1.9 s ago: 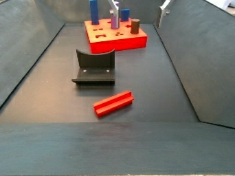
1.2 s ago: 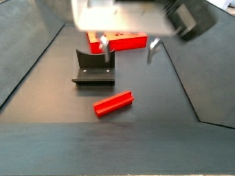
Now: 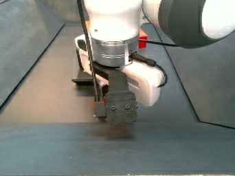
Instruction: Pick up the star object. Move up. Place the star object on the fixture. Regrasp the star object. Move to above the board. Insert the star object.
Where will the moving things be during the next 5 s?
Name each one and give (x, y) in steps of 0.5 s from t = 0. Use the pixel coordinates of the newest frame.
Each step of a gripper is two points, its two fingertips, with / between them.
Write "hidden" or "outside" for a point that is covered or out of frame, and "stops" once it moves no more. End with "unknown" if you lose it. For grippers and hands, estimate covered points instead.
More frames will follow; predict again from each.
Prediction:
red star-shaped peg: (113, 104) (114, 108) (115, 104) (113, 99) (113, 85) (112, 63) (108, 38) (97, 21) (88, 15) (88, 16) (92, 17)
gripper: (107, 96)/(130, 111) (113, 100)/(123, 107) (114, 100)/(125, 106) (113, 94)/(123, 101) (113, 80)/(124, 87) (113, 59)/(126, 65) (111, 38)/(125, 44) (94, 24)/(108, 26) (85, 16)/(97, 17) (84, 17)/(98, 18) (86, 16)/(100, 17)

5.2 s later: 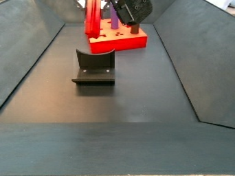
red star-shaped peg: (93, 17) (95, 39) (95, 60) (93, 62) stops
gripper: (86, 16)/(101, 16) (89, 33)/(102, 33) (89, 56)/(101, 56) (89, 60)/(100, 60) (79, 51)/(106, 51) (75, 30)/(105, 30) (77, 7)/(107, 6) (78, 6)/(108, 3) (77, 8)/(108, 4) (77, 8)/(109, 5) (77, 6)/(110, 4)

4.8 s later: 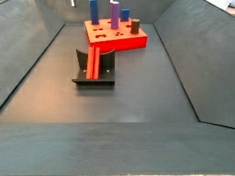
red star-shaped peg: (93, 62) (93, 62) (93, 62) (93, 62) (93, 62) (94, 60) (96, 53) (98, 47) (99, 33) (100, 16) (101, 0)
gripper: (77, 7)/(109, 5) (77, 5)/(110, 4) (77, 5)/(110, 2) (81, 29)/(112, 26) (83, 47)/(111, 45) (84, 60)/(110, 58) (89, 60)/(105, 58) (92, 47)/(105, 45) (93, 28)/(106, 27) (92, 4)/(107, 4) outside

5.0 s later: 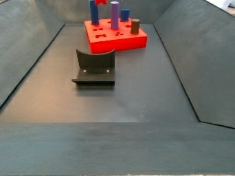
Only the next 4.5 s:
red star-shaped peg: (101, 0) hidden hidden hidden hidden (134, 0) (130, 2) (128, 7) (129, 12) (129, 14)
gripper: outside outside outside outside outside outside outside (124, 1)/(133, 1) (124, 9)/(133, 10) (127, 10)/(135, 11)

